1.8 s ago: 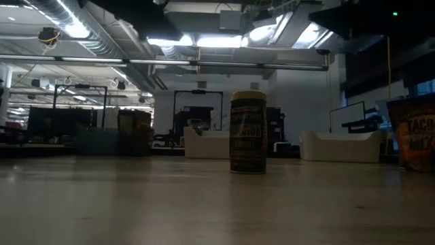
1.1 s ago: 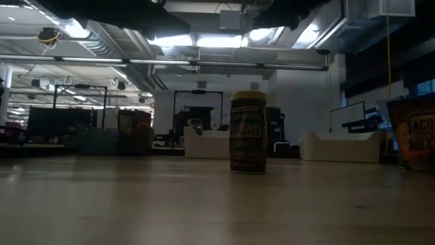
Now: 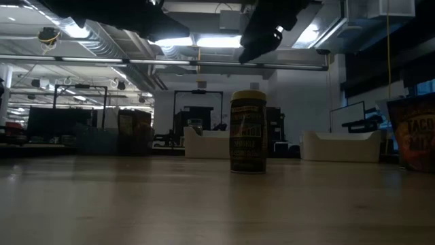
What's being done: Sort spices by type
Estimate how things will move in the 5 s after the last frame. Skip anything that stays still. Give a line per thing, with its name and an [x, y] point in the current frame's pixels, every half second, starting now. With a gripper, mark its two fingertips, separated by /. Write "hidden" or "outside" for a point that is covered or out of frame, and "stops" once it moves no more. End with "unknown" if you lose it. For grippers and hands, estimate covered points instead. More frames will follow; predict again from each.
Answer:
spice shaker with yellow lid: [248, 132] [248, 132] [248, 132] [248, 132] [248, 132] [247, 131] [250, 125] [260, 112] [282, 87] [303, 83] [311, 89]
robot's right gripper: [243, 46]/[242, 63] [245, 72]/[241, 87] [245, 104]/[242, 113] [244, 112]/[241, 119] [245, 113]/[242, 119] [246, 125]/[244, 128] [246, 111]/[243, 115] [260, 105]/[258, 106] [280, 81]/[281, 81] [300, 79]/[305, 77] [308, 88]/[314, 84]

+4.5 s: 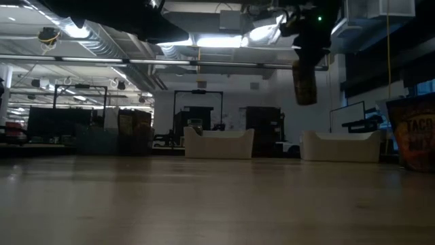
spice shaker with yellow lid: [304, 82] [312, 90] [311, 111] [308, 125] [307, 135] [308, 139] stops
robot's right gripper: [301, 80]/[305, 77] [308, 89]/[315, 85] [304, 108]/[314, 105] [300, 118]/[311, 116] [302, 127]/[314, 124] [300, 132]/[312, 131] [299, 135]/[311, 134] [300, 134]/[315, 131] [312, 113]/[326, 112] [322, 95]/[334, 99] [335, 86]/[345, 92]

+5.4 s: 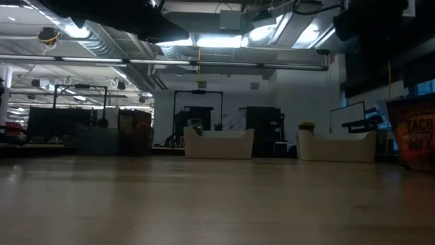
orange taco seasoning pouch: [417, 133] [417, 133] [417, 133] [417, 133] [417, 133] [415, 133] [409, 134] [404, 134] [362, 124] [311, 105] [286, 91]
robot's left gripper: [189, 37]/[189, 35] [189, 37]/[189, 35] [189, 37]/[188, 35] [189, 37]/[188, 35] [189, 37]/[188, 35] [189, 37]/[188, 35] [189, 37]/[188, 35] [189, 37]/[188, 35] [189, 37]/[189, 35] [205, 45]/[204, 43] [222, 55]/[222, 51]
robot's right gripper: [365, 65]/[375, 79] [391, 76]/[401, 84] [394, 93]/[403, 93] [391, 95]/[404, 95] [402, 118]/[416, 115] [395, 119]/[410, 118] [410, 132]/[421, 130] [403, 132]/[404, 132] [354, 121]/[354, 122] [298, 102]/[298, 102] [278, 88]/[278, 88]

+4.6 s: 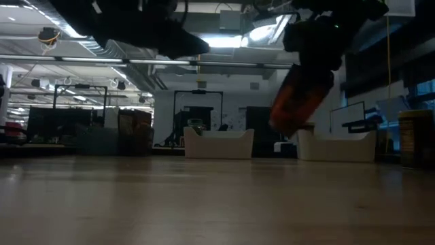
orange taco seasoning pouch: [301, 101] [282, 88] [270, 77] [259, 81] [252, 77] [251, 76] [248, 76] [232, 72] [217, 69] [197, 68] [160, 77]
robot's left gripper: [209, 48]/[209, 46] [224, 58]/[224, 53] [246, 74]/[248, 67] [251, 86]/[251, 80] [251, 86]/[251, 80] [251, 85]/[251, 81] [252, 82]/[251, 81] [252, 81]/[252, 80] [237, 75]/[237, 74] [201, 69]/[202, 68] [163, 82]/[165, 82]
robot's right gripper: [292, 98]/[292, 99] [276, 86]/[276, 86] [265, 76]/[265, 76] [255, 85]/[255, 85] [248, 76]/[248, 76] [248, 76]/[248, 76] [248, 74]/[248, 75] [249, 59]/[249, 67] [288, 39]/[287, 49] [276, 74]/[275, 79] [265, 110]/[265, 113]

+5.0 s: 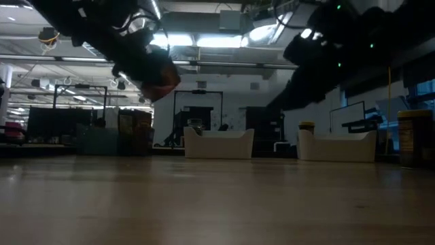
orange taco seasoning pouch: [160, 77] [163, 69] [181, 40] [185, 23] [186, 18] [186, 21] [188, 31] [189, 38] [190, 40] [190, 42] [187, 44]
robot's left gripper: [163, 82]/[165, 82] [166, 72]/[168, 72] [184, 41]/[184, 40] [189, 19]/[188, 17] [189, 19]/[189, 16] [190, 22]/[190, 19] [183, 26]/[182, 17] [189, 25]/[188, 16] [193, 37]/[194, 29] [193, 37]/[193, 35] [193, 36]/[193, 36]
robot's right gripper: [265, 110]/[265, 113] [264, 135]/[263, 136] [226, 64]/[228, 69] [207, 14]/[207, 24] [197, 4]/[196, 7] [196, 8]/[196, 8] [198, 25]/[198, 25] [198, 29]/[198, 29] [198, 32]/[198, 32] [198, 31]/[198, 31] [201, 32]/[201, 36]

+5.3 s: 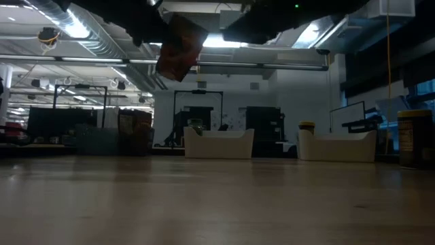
orange taco seasoning pouch: [181, 48] [157, 62] [142, 75] [128, 87] [120, 99] [117, 112] [114, 125] [117, 129] stops
robot's left gripper: [183, 41]/[183, 41] [158, 54]/[158, 54] [142, 70]/[142, 70] [131, 76]/[131, 76] [119, 93]/[119, 93] [114, 103]/[114, 103] [119, 111]/[119, 111] [118, 124]/[118, 124] [119, 126]/[121, 126] [119, 116]/[126, 117] [128, 86]/[134, 87]
robot's right gripper: [224, 34]/[225, 39] [236, 62]/[237, 64] [236, 62]/[237, 64] [236, 62]/[237, 64] [237, 62]/[237, 64] [234, 58]/[236, 61] [232, 54]/[233, 56] [232, 54]/[233, 56] [232, 54]/[233, 56] [233, 55]/[234, 57] [234, 58]/[235, 60]

